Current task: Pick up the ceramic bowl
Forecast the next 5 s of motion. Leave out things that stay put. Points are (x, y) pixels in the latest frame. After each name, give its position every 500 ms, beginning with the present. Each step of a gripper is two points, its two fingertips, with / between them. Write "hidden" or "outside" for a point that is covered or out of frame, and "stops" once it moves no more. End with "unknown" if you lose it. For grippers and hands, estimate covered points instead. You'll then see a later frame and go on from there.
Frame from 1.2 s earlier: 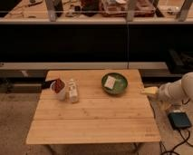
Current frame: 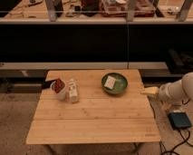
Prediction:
robot's right gripper: (161, 108)/(142, 95) (161, 108)/(142, 95) (161, 108)/(142, 95) (151, 96)/(134, 84) (142, 89)/(126, 77) (138, 90)/(124, 79) (135, 91)/(122, 80) (133, 91)/(119, 81) (131, 89)/(119, 78) (127, 88)/(119, 80) (127, 90)/(118, 82)

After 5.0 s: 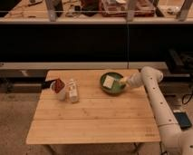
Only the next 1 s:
robot's right gripper: (127, 90)/(118, 82) (123, 89)/(118, 85) (121, 89)/(118, 86)

